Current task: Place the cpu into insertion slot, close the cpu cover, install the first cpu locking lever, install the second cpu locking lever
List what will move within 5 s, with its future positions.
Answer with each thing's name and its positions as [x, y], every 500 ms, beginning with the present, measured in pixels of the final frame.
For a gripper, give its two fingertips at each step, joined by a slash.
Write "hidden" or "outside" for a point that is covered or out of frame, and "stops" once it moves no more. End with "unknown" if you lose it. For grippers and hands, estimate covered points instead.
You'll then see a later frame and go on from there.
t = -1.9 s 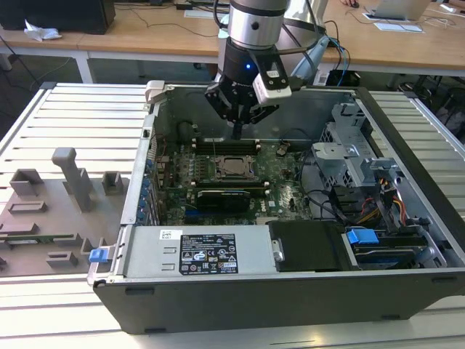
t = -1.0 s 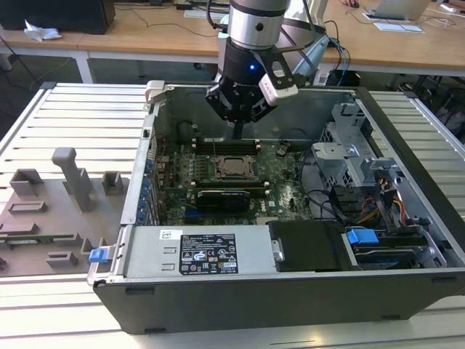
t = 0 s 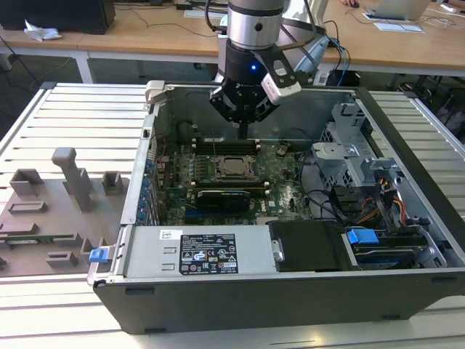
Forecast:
metal CPU locking lever: [214, 143] [214, 143] [214, 143] [214, 143] [214, 143] [214, 143] [214, 143] [214, 143] [215, 144] [220, 146] [225, 148]
gripper: [242, 138]/[242, 138] [235, 138]/[235, 138] [229, 138]/[229, 138] [219, 138]/[219, 138] [213, 135]/[213, 135] [209, 134]/[209, 134] [208, 136]/[207, 136] [207, 134]/[207, 134] [210, 134]/[209, 134] [218, 134]/[218, 134] [223, 135]/[223, 135]

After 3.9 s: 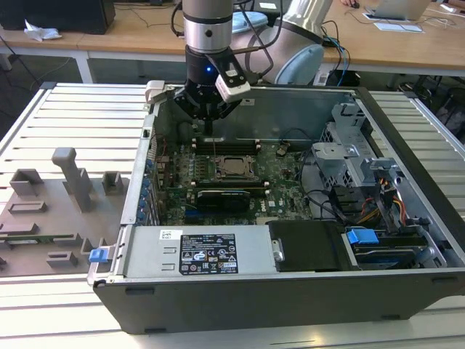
metal CPU locking lever: [214, 143] [219, 145] [224, 148] [228, 150] [230, 151] [230, 151] [231, 151] [232, 152] [233, 154] stops
gripper: [209, 134]/[209, 134] [218, 134]/[217, 134] [223, 134]/[223, 134] [223, 139]/[223, 139] [223, 142]/[222, 142] [224, 148]/[223, 148] [228, 150]/[228, 150] [231, 151]/[231, 151] [235, 153]/[235, 153] [237, 155]/[237, 155] [238, 156]/[238, 156]

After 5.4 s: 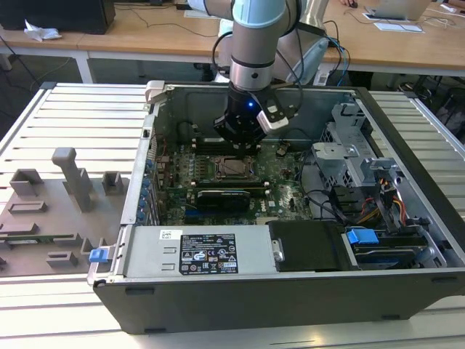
gripper: [241, 156]/[241, 156] [241, 152]/[241, 152] [242, 155]/[241, 155] [242, 161]/[241, 161] [242, 167]/[242, 167] [243, 171]/[243, 171] [243, 168]/[243, 168] [244, 163]/[244, 163] [245, 159]/[244, 159] [245, 155]/[245, 155] [246, 151]/[245, 151]

